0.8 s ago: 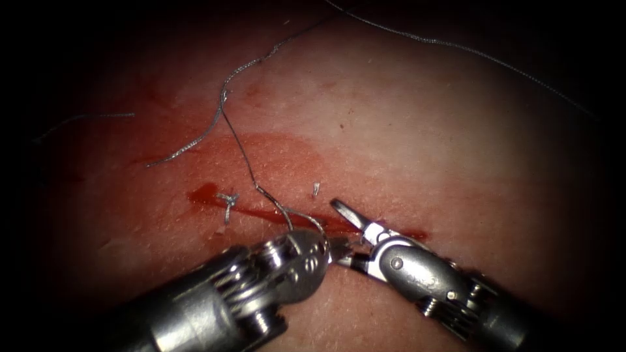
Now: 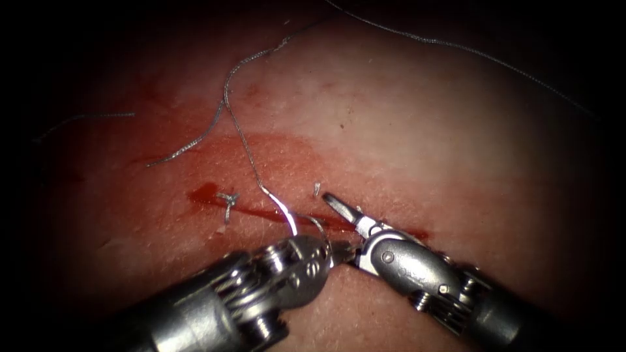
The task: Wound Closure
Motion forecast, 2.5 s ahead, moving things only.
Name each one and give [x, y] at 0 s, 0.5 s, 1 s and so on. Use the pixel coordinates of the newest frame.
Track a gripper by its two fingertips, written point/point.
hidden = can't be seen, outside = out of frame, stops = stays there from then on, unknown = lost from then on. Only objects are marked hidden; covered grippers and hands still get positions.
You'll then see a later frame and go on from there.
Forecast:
short gray suture thread: [324, 233] [328, 232] [332, 230] [335, 225] [334, 220] [331, 224]
left gripper: [351, 245]/[353, 251] [344, 243]/[346, 249] [337, 240]/[340, 248] [333, 259]/[336, 266] [333, 291]/[335, 304] [331, 295]/[334, 318]
right gripper: [325, 195]/[339, 254] [332, 205]/[340, 244] [340, 215]/[340, 235] [346, 211]/[342, 219] [359, 181]/[344, 208] [373, 157]/[342, 213]

